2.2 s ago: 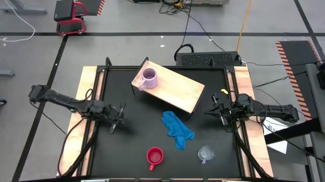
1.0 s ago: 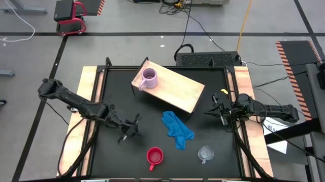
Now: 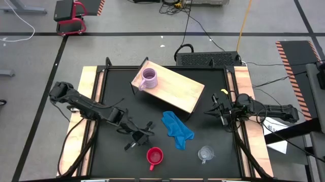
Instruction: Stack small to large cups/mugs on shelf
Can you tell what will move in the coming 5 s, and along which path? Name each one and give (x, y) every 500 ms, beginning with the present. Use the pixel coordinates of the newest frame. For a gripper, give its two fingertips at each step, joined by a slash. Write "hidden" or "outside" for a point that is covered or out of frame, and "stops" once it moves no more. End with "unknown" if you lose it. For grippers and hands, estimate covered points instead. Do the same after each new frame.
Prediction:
red mug: (155, 157) (155, 157) (155, 157) (155, 157) (155, 157) (155, 157) (154, 158) (152, 160) (151, 161) (147, 162) (148, 160)
left gripper: (151, 147)/(152, 146) (157, 152)/(158, 151) (154, 154)/(158, 152) (150, 153)/(158, 149) (149, 153)/(158, 148) (149, 155)/(157, 150) (149, 157)/(156, 151) (148, 158)/(156, 152) (148, 159)/(156, 153) (148, 158)/(151, 156) (149, 156)/(152, 154)

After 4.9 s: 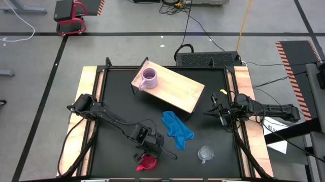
red mug: (148, 161) (148, 153) (145, 141) (140, 125) (134, 114) (132, 109) (135, 109) (135, 108) (143, 109) (149, 101) (154, 92)
left gripper: (149, 157)/(151, 156) (150, 151)/(152, 149) (148, 140)/(150, 138) (140, 119)/(142, 117) (132, 106)/(133, 104) (129, 101)/(130, 99) (131, 102)/(132, 100) (131, 101)/(132, 99) (138, 101)/(139, 99) (145, 93)/(146, 91) (151, 83)/(152, 81)

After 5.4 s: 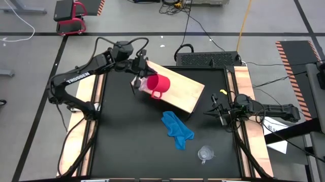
red mug: (158, 84) (160, 81) (162, 78) (164, 75) (164, 82) (164, 89) (164, 90) (165, 91) stops
left gripper: (156, 75)/(157, 73) (159, 73)/(161, 71) (162, 70)/(164, 69) (165, 68)/(167, 66) (166, 75)/(168, 73) (166, 82)/(168, 80) (167, 83)/(169, 81) (168, 84)/(170, 82) stops

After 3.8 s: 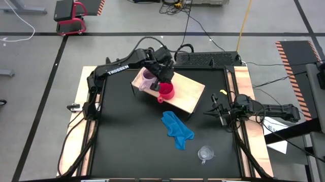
left gripper: (168, 84)/(171, 83) (169, 85)/(171, 83) (170, 85)/(172, 83) (170, 85)/(173, 84) (172, 88)/(174, 86) (173, 90)/(175, 88) (173, 89)/(175, 88) (172, 87)/(175, 85) stops

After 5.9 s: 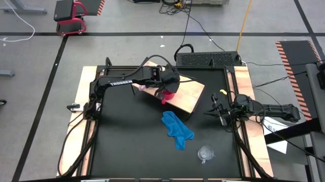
left gripper: (171, 88)/(173, 87) (169, 89)/(175, 85) (168, 88)/(175, 84) (165, 85)/(172, 81) (141, 77)/(144, 71) (126, 71)/(126, 69) (125, 84)/(126, 83) (128, 93)/(128, 92) stops
right gripper: (203, 113)/(203, 114) (203, 113)/(203, 114) (203, 113)/(203, 114) (203, 113)/(203, 114) (203, 113)/(203, 114) (203, 113)/(203, 114) (204, 112)/(204, 113) (204, 111)/(204, 112) (204, 112)/(204, 113) (206, 117)/(207, 118) (207, 126)/(208, 127)

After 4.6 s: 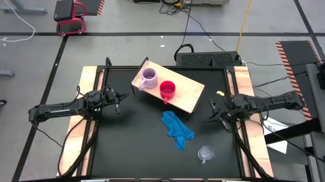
clear glass mug: (206, 154) (206, 154) (206, 154) (206, 154) (206, 154) (206, 154) (206, 154) (206, 153) (206, 152) (202, 151) (201, 145)
right gripper: (207, 119)/(208, 120) (207, 127)/(208, 128) (206, 137)/(208, 138) (205, 145)/(209, 148) (205, 145)/(210, 149) (204, 146)/(210, 150) (204, 146)/(209, 151) (205, 146)/(208, 150) (205, 145)/(207, 148) (202, 144)/(204, 146) (202, 136)/(203, 139)

